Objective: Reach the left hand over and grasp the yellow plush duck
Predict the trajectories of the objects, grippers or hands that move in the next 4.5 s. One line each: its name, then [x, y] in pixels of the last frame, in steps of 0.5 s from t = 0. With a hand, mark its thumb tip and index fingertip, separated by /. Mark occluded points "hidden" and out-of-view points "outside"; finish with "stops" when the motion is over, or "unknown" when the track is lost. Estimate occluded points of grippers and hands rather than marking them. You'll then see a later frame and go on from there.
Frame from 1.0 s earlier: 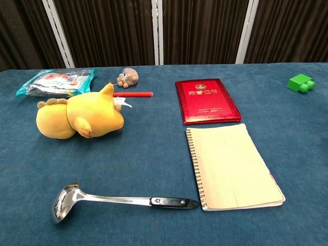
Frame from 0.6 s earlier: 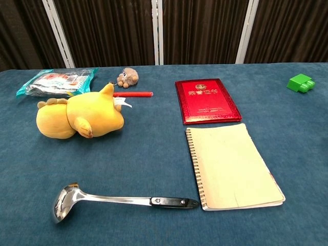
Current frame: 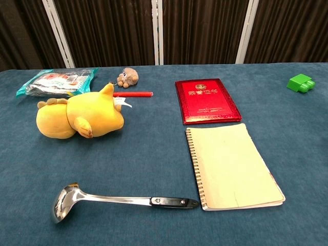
yellow plush duck: [82, 115] [82, 115] [82, 115] [83, 115] [94, 113] [87, 113] [83, 113] [80, 110] [81, 113] [85, 115]
five-fingered robot hand: outside [0, 82]/[17, 58] [34, 88]/[56, 67] [64, 107]/[82, 89] [93, 113]/[111, 91] [102, 104]/[119, 85] [83, 103]/[101, 84] [60, 103]/[79, 84] [57, 98]/[76, 80] [73, 110]/[92, 92]

